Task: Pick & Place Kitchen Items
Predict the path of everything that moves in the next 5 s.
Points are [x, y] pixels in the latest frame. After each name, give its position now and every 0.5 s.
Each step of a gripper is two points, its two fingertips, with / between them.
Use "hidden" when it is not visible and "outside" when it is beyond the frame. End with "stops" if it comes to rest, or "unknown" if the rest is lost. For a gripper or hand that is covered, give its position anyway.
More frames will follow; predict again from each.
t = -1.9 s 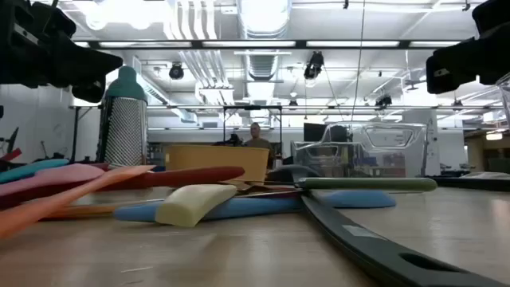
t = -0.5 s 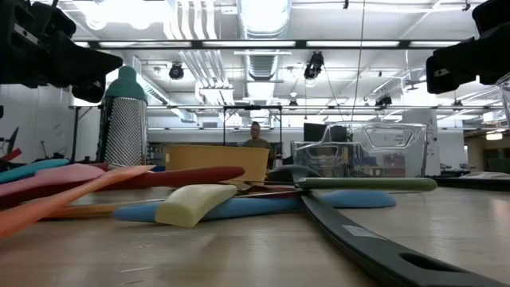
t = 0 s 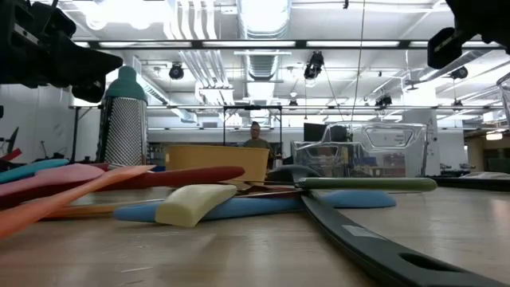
green-handled knife: [343, 183] [343, 183] [343, 183] [343, 183] [343, 183] [345, 183] [349, 183] [349, 183] [343, 184] [372, 160] [402, 136]
robot's right gripper: outside outside [333, 39]/[333, 39] [338, 127]/[339, 135] [335, 169]/[336, 175] [338, 179]/[340, 181] [345, 188]/[345, 189] [351, 202]/[350, 200] [349, 196]/[348, 195] [374, 183]/[372, 183] [399, 136]/[397, 138]

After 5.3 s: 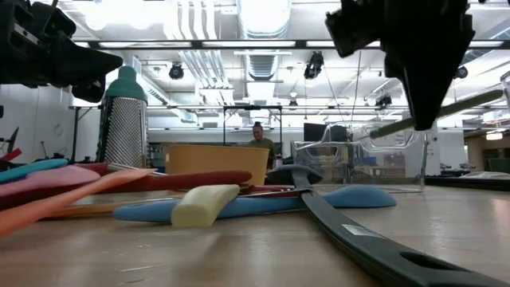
green-handled knife: [419, 121] [417, 105] [382, 83] [343, 78] [351, 96] [359, 114] [359, 125] [364, 144] [363, 156] [359, 166] [359, 169]
robot's right gripper: [430, 128]/[428, 129] [420, 110]/[419, 112] [386, 87]/[388, 89] [351, 87]/[355, 87] [365, 114]/[369, 112] [368, 119]/[372, 117] [368, 128]/[372, 126] [372, 148]/[376, 145] [368, 151]/[373, 149] [357, 145]/[363, 141] [311, 106]/[315, 106]

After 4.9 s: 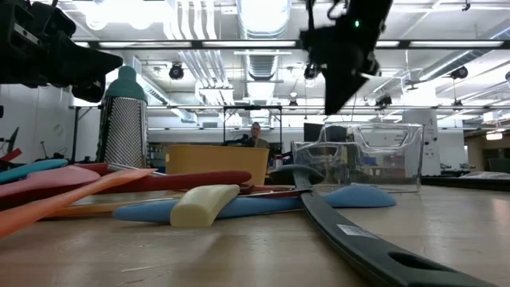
cream-handled knife: [206, 203] [206, 203] [206, 203] [206, 203] [206, 203] [206, 203] [204, 203] [210, 195] [222, 179] [233, 123] [337, 47]
black serving spoon: [355, 238] [355, 238] [355, 238] [355, 238] [355, 238] [355, 238] [355, 238] [319, 238] [287, 225] [309, 212] [309, 212]
robot's right gripper: [324, 114]/[330, 113] [288, 74]/[289, 79] [303, 73]/[303, 79] [277, 101]/[270, 104] [223, 132]/[204, 119] [240, 190]/[206, 159] [228, 228]/[190, 186] [214, 221]/[193, 197] [203, 184]/[197, 178] [203, 134]/[198, 129] outside

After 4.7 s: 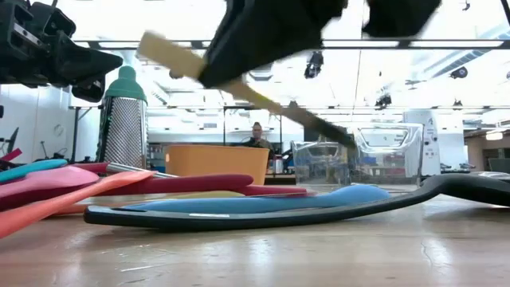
cream-handled knife: [239, 89] [402, 19] hidden hidden hidden hidden hidden hidden hidden hidden hidden
robot's right gripper: [205, 77]/[202, 75] outside outside outside outside outside outside outside outside outside outside

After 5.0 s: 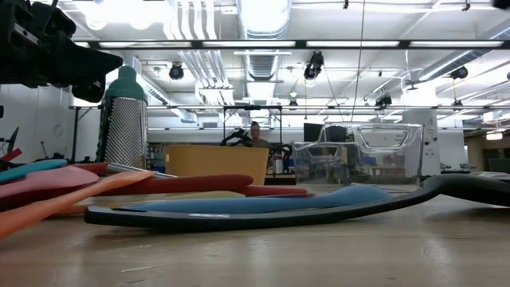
robot's left gripper: [120, 71]/[119, 70] [120, 71]/[119, 70] [120, 71]/[119, 70] [120, 71]/[119, 70] [120, 71]/[119, 70] [121, 59]/[120, 58] [115, 7]/[113, 6] [145, 35]/[136, 19] [120, 50]/[96, 26] [144, 131]/[121, 130] [164, 169]/[147, 177]
robot's right gripper: outside outside outside outside outside [406, 0]/[406, 1] [438, 14]/[437, 14] [434, 51]/[434, 51] [432, 61]/[432, 61] [431, 65]/[431, 65] [431, 65]/[431, 65]

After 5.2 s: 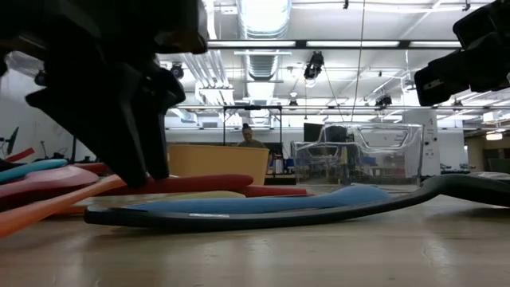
robot's left gripper: [163, 176]/[145, 183] [159, 188]/[141, 197] [160, 196]/[141, 204] [158, 208]/[142, 216] [160, 177]/[146, 180] [44, 169]/[38, 157] [75, 178]/[78, 168] [84, 189]/[92, 179] [81, 189]/[91, 177] [54, 174]/[61, 163] [157, 140]/[160, 131]
robot's right gripper: [431, 65]/[431, 65] [431, 67]/[430, 67] [431, 67]/[430, 67] [431, 67]/[430, 67] [431, 67]/[430, 67] [431, 67]/[430, 67] [431, 67]/[430, 67] [431, 68]/[430, 68] [431, 69]/[430, 69] [430, 69]/[430, 69] [434, 11]/[433, 12]

